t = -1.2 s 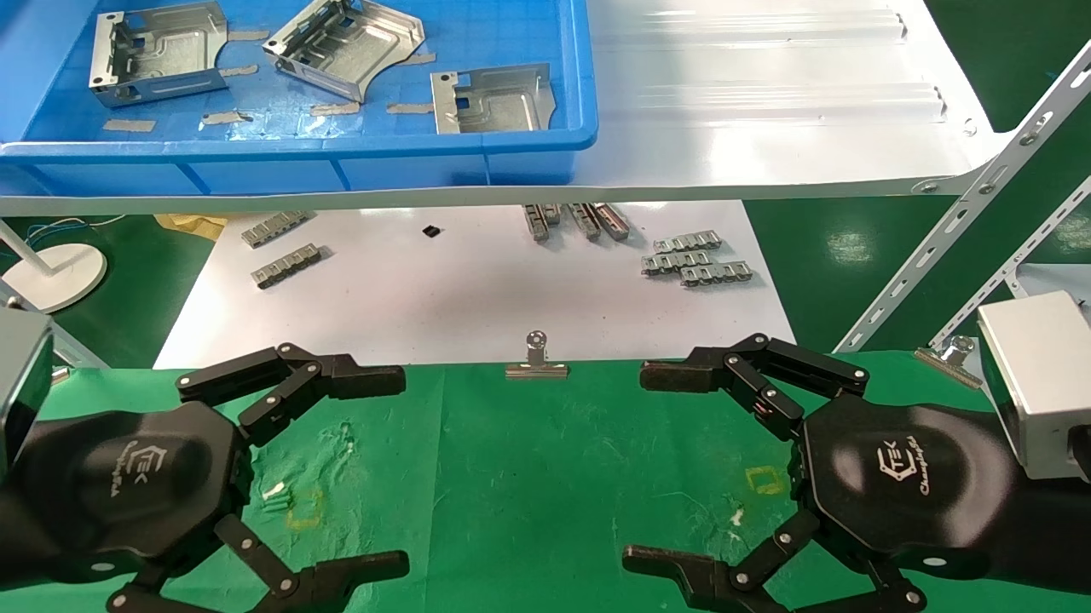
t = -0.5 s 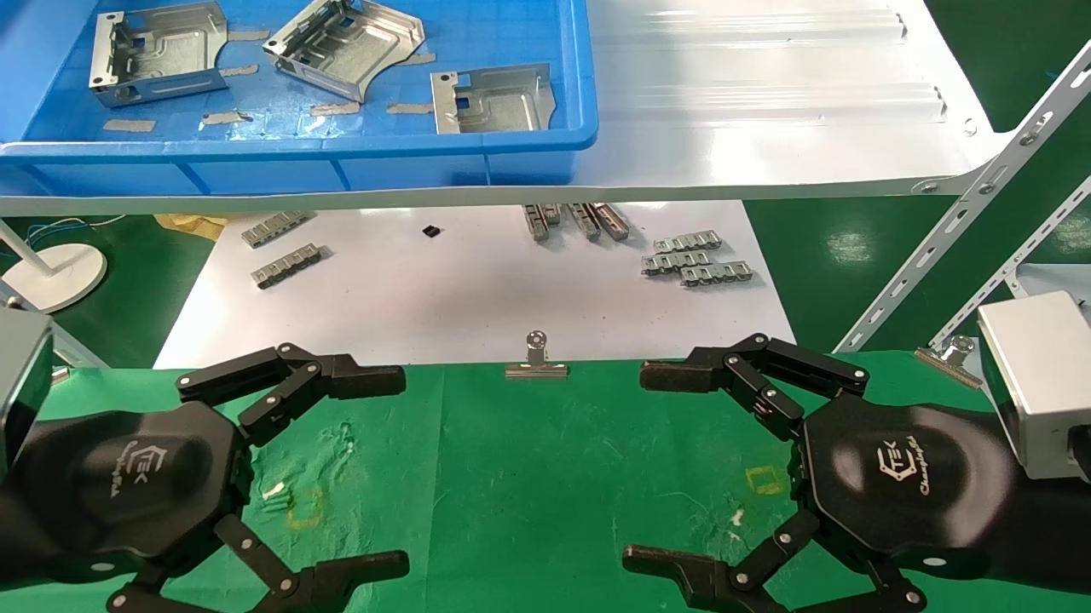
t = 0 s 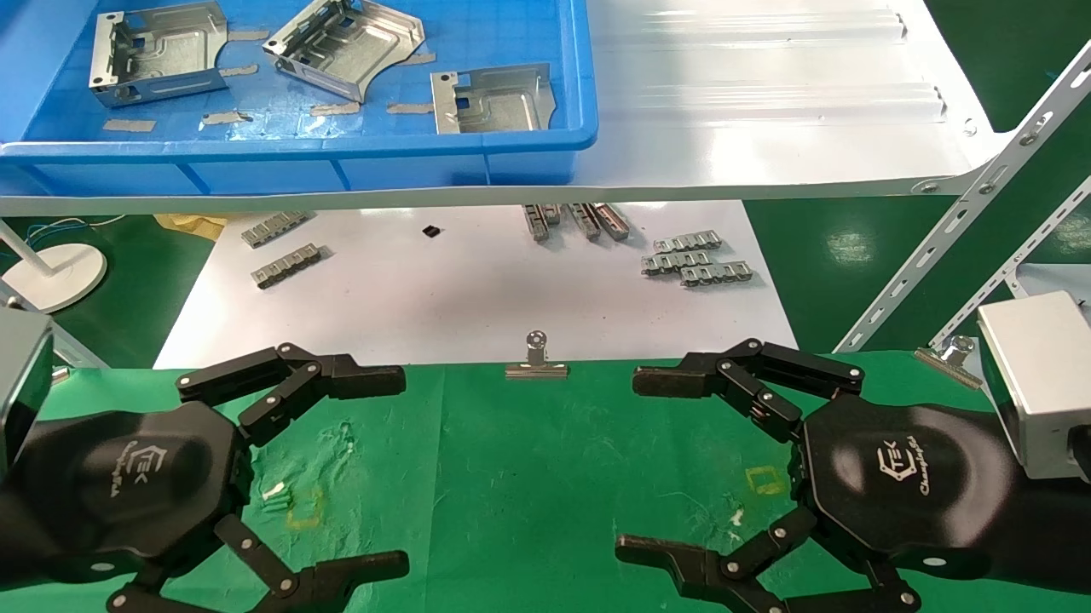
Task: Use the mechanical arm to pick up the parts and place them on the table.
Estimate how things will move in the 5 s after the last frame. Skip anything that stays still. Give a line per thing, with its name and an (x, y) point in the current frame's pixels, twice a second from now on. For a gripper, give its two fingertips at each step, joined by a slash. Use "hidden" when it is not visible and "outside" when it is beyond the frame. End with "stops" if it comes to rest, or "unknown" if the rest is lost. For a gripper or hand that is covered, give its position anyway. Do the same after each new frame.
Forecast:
robot's left gripper: (403, 541)/(399, 389) (403, 541)/(399, 389) (403, 541)/(399, 389) (402, 532)/(398, 382) (398, 261)/(364, 157) (397, 5)/outside (375, 3)/outside (339, 11)/outside (334, 12)/outside outside outside
robot's right gripper: (632, 557)/(636, 385) (616, 525)/(620, 405) (605, 482)/(607, 438) (604, 465)/(604, 455) (604, 464)/(604, 455) (604, 464)/(604, 455) (604, 466)/(604, 453) (605, 488)/(608, 434) (619, 532)/(623, 400) (633, 559)/(637, 383) (637, 564)/(640, 380)

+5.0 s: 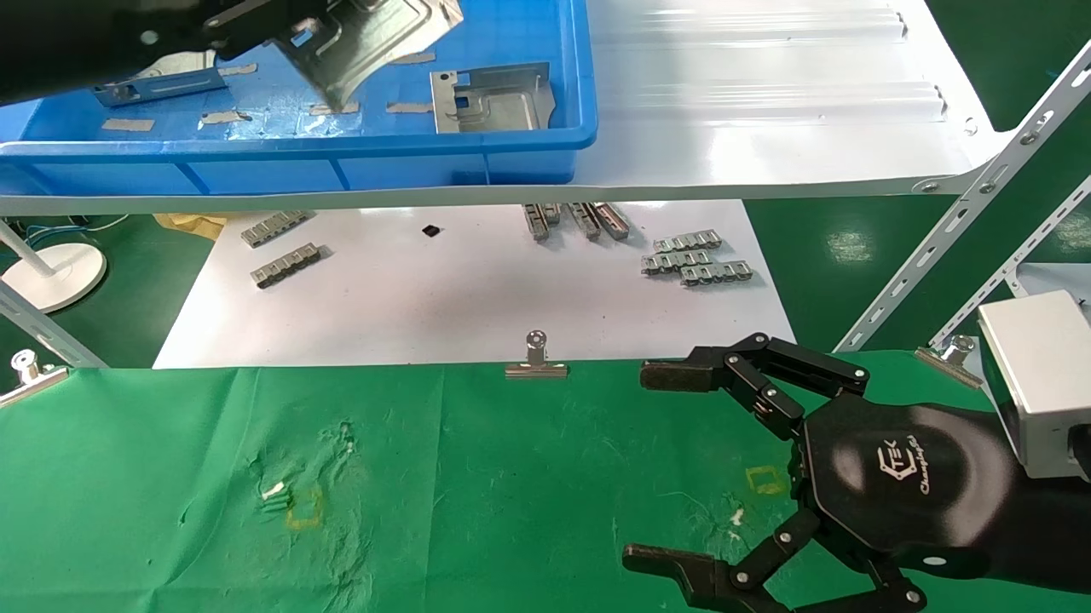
silver sheet-metal bracket: (363, 24) (337, 196) (329, 380) (319, 534) (298, 494) (297, 485) stops
robot's left gripper: outside (307, 104)/(300, 88) (322, 366)/(319, 351) (336, 473)/(336, 460) (322, 445)/(322, 433) (336, 439)/(331, 406) (335, 437)/(318, 375) (348, 438)/(327, 355) (367, 435)/(346, 341) (383, 455)/(367, 344) (399, 519)/(393, 377)

